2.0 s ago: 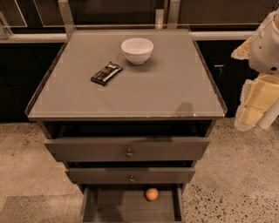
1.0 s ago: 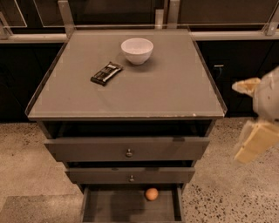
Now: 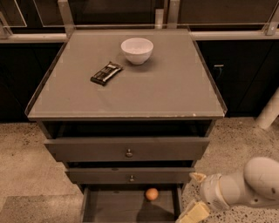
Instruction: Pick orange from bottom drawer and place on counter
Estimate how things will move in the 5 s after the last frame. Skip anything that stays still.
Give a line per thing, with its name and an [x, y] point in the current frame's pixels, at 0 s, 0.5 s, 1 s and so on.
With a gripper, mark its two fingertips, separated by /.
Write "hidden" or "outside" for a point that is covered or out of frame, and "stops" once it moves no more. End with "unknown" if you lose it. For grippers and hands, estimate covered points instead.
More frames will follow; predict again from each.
robot gripper with yellow fingers: [177, 221]/[190, 175] [174, 221]/[187, 179] [171, 221]/[185, 183] [169, 220]/[186, 186] [169, 216]/[194, 189] [170, 209]/[193, 186] [169, 208]/[191, 187] [163, 212]/[182, 189] [157, 215]/[175, 190] [152, 218]/[169, 191] [147, 221]/[162, 193]

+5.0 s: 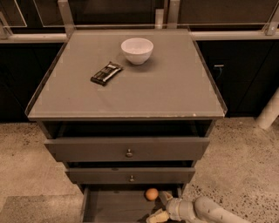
orange: [152, 194] [152, 194] [152, 194] [152, 194] [152, 194] [151, 194] [151, 194] [152, 194] [157, 195] [165, 195] [173, 193]
robot gripper with yellow fingers: [147, 221]/[162, 193] [145, 215]/[164, 190] [144, 209]/[165, 187] [142, 205]/[165, 185] [141, 204]/[162, 185] [142, 201]/[159, 186] [144, 197]/[156, 189] [146, 198]/[157, 189] [151, 199]/[161, 189] [159, 199]/[167, 188] [167, 198]/[174, 186]

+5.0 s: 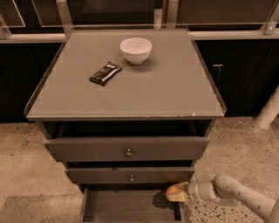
orange: [173, 193] [177, 189] [181, 186] [184, 185] [187, 184] [189, 180] [192, 170] [188, 152] [177, 127] [164, 99] [167, 83]
robot gripper with yellow fingers: [167, 198]/[174, 186] [172, 196]/[177, 182] [177, 193]/[181, 177] [180, 192]/[184, 175] [181, 191]/[187, 174] [181, 187]/[190, 170] [183, 177]/[192, 160] [180, 162]/[189, 141] [168, 140]/[176, 116] [157, 114]/[163, 90] [160, 95]/[168, 75]

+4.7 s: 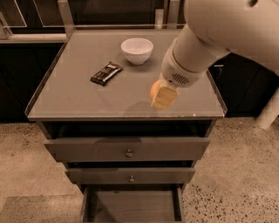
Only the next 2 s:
orange: [161, 91] [170, 79] [177, 77] [182, 81] [188, 85]
robot gripper with yellow fingers: [154, 106]/[160, 82] [162, 89]/[172, 71] [169, 87]/[179, 70] [176, 92]/[183, 74] [182, 98]/[188, 78]

